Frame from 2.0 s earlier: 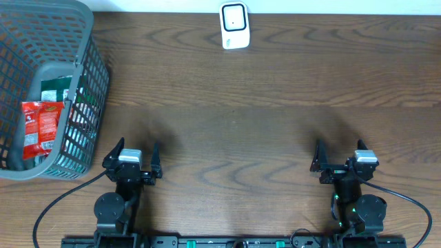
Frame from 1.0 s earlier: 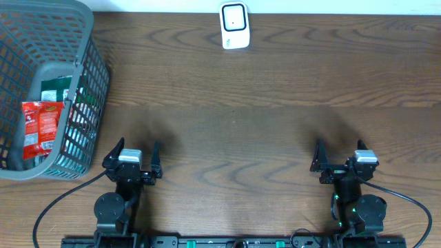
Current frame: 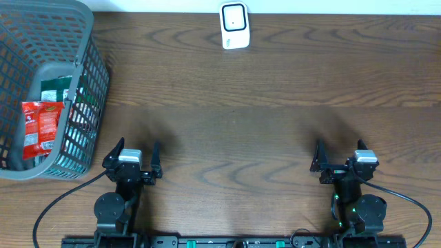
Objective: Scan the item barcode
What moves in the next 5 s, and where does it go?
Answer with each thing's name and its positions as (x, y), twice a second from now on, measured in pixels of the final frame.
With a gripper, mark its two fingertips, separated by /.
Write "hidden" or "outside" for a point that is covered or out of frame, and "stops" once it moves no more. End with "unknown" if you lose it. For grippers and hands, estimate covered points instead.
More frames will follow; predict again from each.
robot's left gripper: (126, 133)/(158, 139) (126, 133)/(158, 139) (126, 133)/(158, 139) (126, 133)/(158, 139) (113, 134)/(149, 141) (45, 87)/(98, 84) (15, 34)/(62, 29) outside/(2, 67) (46, 73)/(75, 69) (61, 94)/(88, 92) (71, 106)/(96, 105)

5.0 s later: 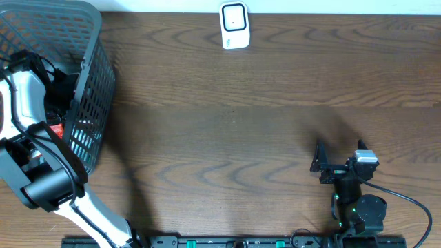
small jar with green lid: hidden hidden hidden hidden (127, 77) (215, 114) (235, 128) stops
robot's left gripper: (71, 106)/(96, 105) (75, 107)/(98, 106) (69, 98)/(90, 98) outside/(16, 33) (120, 75)/(149, 71) (225, 113)/(247, 116) (233, 126)/(260, 130) (232, 117)/(260, 123) (202, 73)/(236, 80) outside/(28, 55) (23, 115)/(52, 101)

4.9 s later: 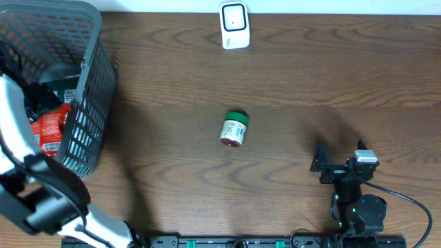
red snack bag: (45, 130) (45, 130) (31, 107) (17, 84) (10, 63) (141, 98) (196, 116) (198, 119) stops
robot's left gripper: (13, 111)/(46, 94) (33, 121)/(60, 109) (43, 124)/(54, 120) (15, 91)/(19, 89) (7, 63)/(13, 60) (159, 93)/(164, 92) (203, 114)/(206, 114) (190, 93)/(210, 91) (206, 112)/(209, 112) (194, 107)/(210, 106) (25, 59)/(66, 39)

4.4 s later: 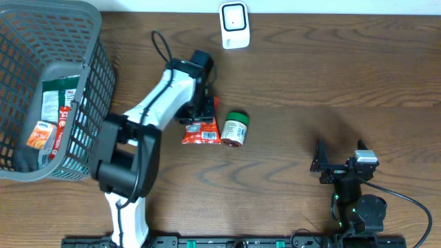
narrow red sachet: (59, 132) (59, 132) (59, 132) (59, 132) (59, 132) (59, 132) (57, 132) (38, 116) (97, 109) (147, 110) (174, 119)
small orange packet: (41, 135) (41, 135) (41, 135) (41, 135) (43, 135) (45, 135) (47, 135) (27, 114) hidden hidden (166, 119)
robot's left gripper: (201, 114)/(215, 114) (75, 51)/(111, 38) (1, 108)/(43, 92) (31, 118)/(67, 112) (28, 122)/(63, 115) (34, 126)/(66, 119) (41, 124)/(56, 120) (25, 97)/(28, 96) (9, 53)/(14, 50) (160, 101)/(164, 101) (174, 112)/(177, 111)

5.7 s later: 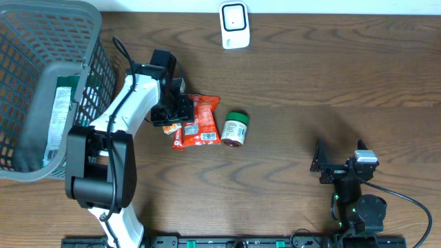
green and white pouch: (70, 121) (70, 121) (70, 121) (70, 121) (68, 121) (61, 120) (55, 120) stops
robot's left gripper: (179, 113)/(198, 111) (107, 39)/(146, 35) (5, 115)/(47, 95) (45, 133)/(78, 119) (60, 142)/(88, 129) (66, 128)/(78, 122) (43, 104)/(70, 91) (43, 101)/(75, 89) (51, 107)/(81, 95) (53, 106)/(83, 96) (57, 103)/(86, 92)

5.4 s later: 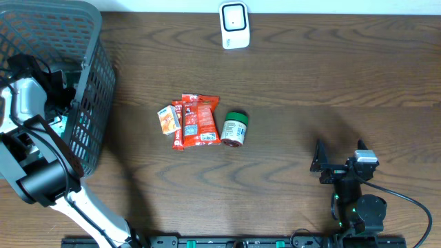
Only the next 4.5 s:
green and white pouch: (54, 121) (51, 121) (50, 123) (50, 123) (50, 122) (42, 116) (19, 101) (51, 103) (119, 117) (188, 131)
robot's left gripper: (57, 102)/(87, 94) (37, 109)/(68, 95) (37, 97)/(70, 89) (41, 103)/(73, 96) (47, 104)/(78, 100) (59, 97)/(63, 96) outside (31, 45)/(41, 42) (172, 89)/(179, 89) (193, 110)/(199, 108)

